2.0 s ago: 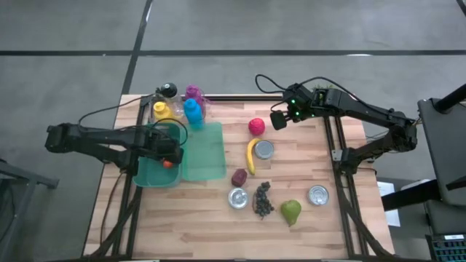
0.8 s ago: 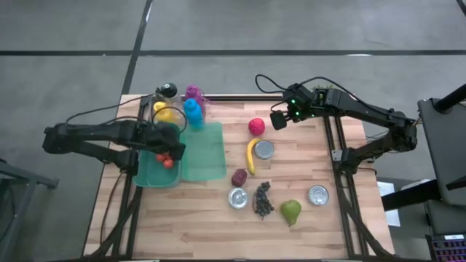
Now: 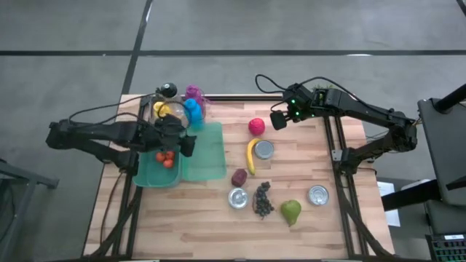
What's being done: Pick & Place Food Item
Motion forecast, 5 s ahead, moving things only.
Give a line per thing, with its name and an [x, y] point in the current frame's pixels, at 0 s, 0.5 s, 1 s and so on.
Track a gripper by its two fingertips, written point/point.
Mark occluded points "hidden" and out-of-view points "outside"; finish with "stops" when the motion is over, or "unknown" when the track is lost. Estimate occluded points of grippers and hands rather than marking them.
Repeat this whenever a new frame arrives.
robot's left gripper: [186, 129]/[197, 137] [204, 136]/[216, 146] [220, 150]/[232, 161] [227, 155]/[237, 167] [229, 158]/[239, 170] [229, 164]/[239, 177] [231, 165]/[241, 178] [231, 166]/[241, 182] [231, 162]/[240, 178] [232, 167]/[242, 182] [234, 167]/[243, 182]

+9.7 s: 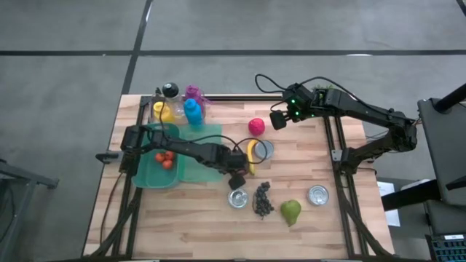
dark purple fruit: [238, 176] [238, 176] [238, 176] [237, 175] [236, 169] [234, 160] [232, 151] [209, 149] [186, 147] [166, 150] [160, 159]
robot's left gripper: [231, 162]/[239, 177] [233, 161]/[240, 177] [233, 162]/[240, 177] [233, 165]/[238, 175] [233, 166]/[237, 175] [234, 162]/[238, 171] [225, 147]/[231, 156] [194, 139]/[202, 147] [169, 145]/[180, 149] [159, 156]/[170, 158] [155, 167]/[166, 168]

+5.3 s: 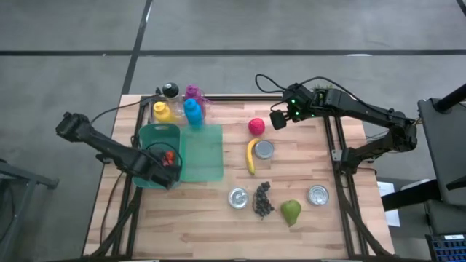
dark purple fruit: [162, 164] [165, 167] [165, 170] [166, 171] hidden hidden hidden hidden hidden [167, 179] [167, 179]
robot's left gripper: [157, 172]/[168, 173] [158, 173]/[169, 174] [160, 175]/[170, 177] [159, 175]/[170, 177] [157, 175]/[173, 177] [157, 175]/[173, 177] [158, 173]/[174, 175] [162, 166]/[177, 169] [168, 156]/[183, 160] [176, 154]/[191, 155] [201, 146]/[216, 150]

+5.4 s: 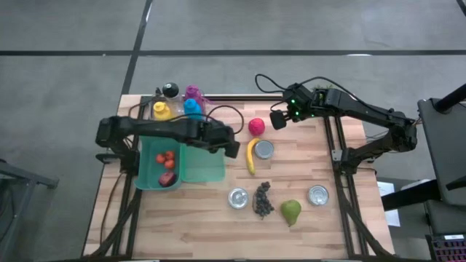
robot's left gripper: [216, 144]/[232, 148] [229, 143]/[244, 147] [236, 144]/[251, 148] [240, 149]/[254, 152] [240, 152]/[255, 153] [245, 153]/[259, 153] [244, 153]/[259, 153] [248, 150]/[263, 151] [251, 154]/[265, 155] [247, 152]/[262, 154] [242, 153]/[258, 154]

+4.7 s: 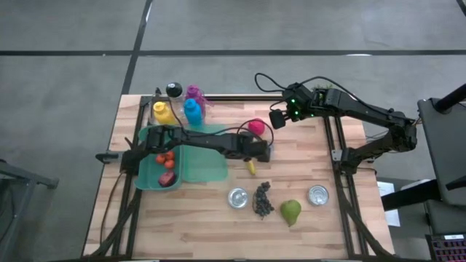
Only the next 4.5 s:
yellow banana: [250, 155] [250, 155] [250, 155] [250, 155] [249, 155] [248, 154] [250, 152] [251, 150] [250, 146] [241, 141]
robot's left gripper: [245, 153]/[260, 154] [242, 154]/[257, 155] [241, 157]/[256, 158] [236, 158]/[252, 159] [238, 158]/[251, 159] [243, 158]/[250, 158] [244, 158]/[249, 158] [247, 154]/[251, 154] [246, 148]/[250, 148] [235, 145]/[240, 145]

